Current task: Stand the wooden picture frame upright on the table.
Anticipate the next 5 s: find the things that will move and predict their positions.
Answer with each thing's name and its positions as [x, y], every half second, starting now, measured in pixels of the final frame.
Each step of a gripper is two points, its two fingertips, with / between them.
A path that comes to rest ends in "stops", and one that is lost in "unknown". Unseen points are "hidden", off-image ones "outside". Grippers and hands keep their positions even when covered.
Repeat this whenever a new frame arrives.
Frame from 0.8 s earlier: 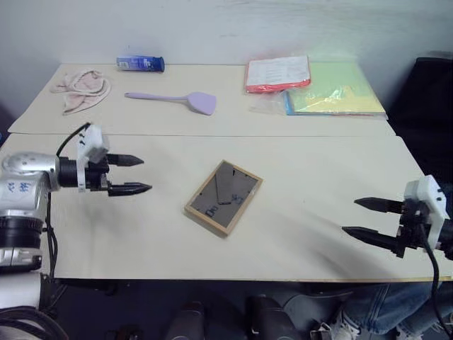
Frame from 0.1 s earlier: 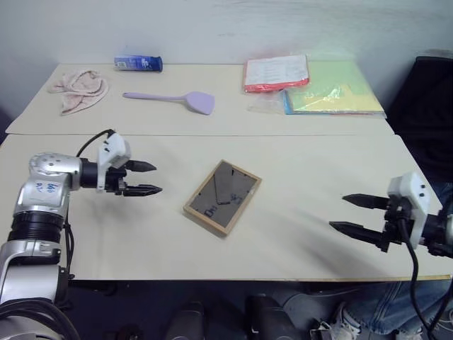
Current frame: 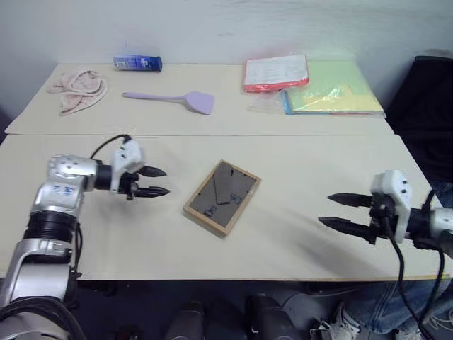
wooden picture frame: [224, 196] [231, 203] [235, 204] [241, 201] [247, 198] [246, 203] [252, 203] [250, 200] [248, 197] [248, 189] [250, 178]
left gripper: [171, 191]/[167, 174] [198, 215]/[195, 216] [206, 219]/[202, 220] [222, 222]/[216, 223] [231, 219]/[224, 221] [222, 219]/[216, 220] [236, 222]/[229, 222] [243, 219]/[237, 221] [250, 217]/[244, 220] [245, 210]/[242, 214] [242, 202]/[239, 205]
right gripper: [318, 219]/[327, 197] [280, 203]/[282, 203] [269, 212]/[271, 213] [265, 218]/[267, 220] [274, 221]/[276, 223] [284, 224]/[286, 225] [277, 217]/[279, 220] [275, 218]/[276, 220] [272, 218]/[273, 220] [263, 209]/[268, 202] [250, 195]/[259, 172]

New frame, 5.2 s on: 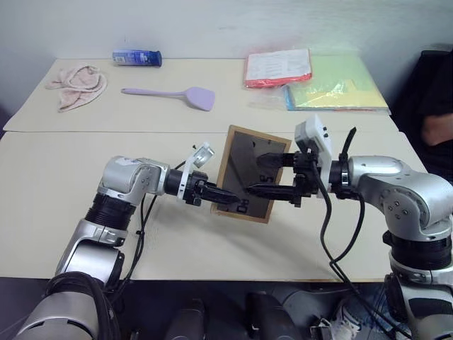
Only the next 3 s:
wooden picture frame: [251, 174] [246, 173] [245, 168] [247, 165] [240, 166] [233, 168] [236, 169]
left gripper: [240, 199]/[237, 202] [236, 198]/[233, 201] [235, 193]/[233, 196] [232, 189]/[229, 189] [209, 180]/[200, 166] [185, 171]/[171, 142] [190, 175]/[178, 146]
right gripper: [244, 189]/[256, 159] [264, 189]/[270, 167] [277, 139]/[277, 162] [256, 152]/[257, 158] [243, 170]/[247, 171] [229, 187]/[237, 183] [239, 201]/[251, 187]

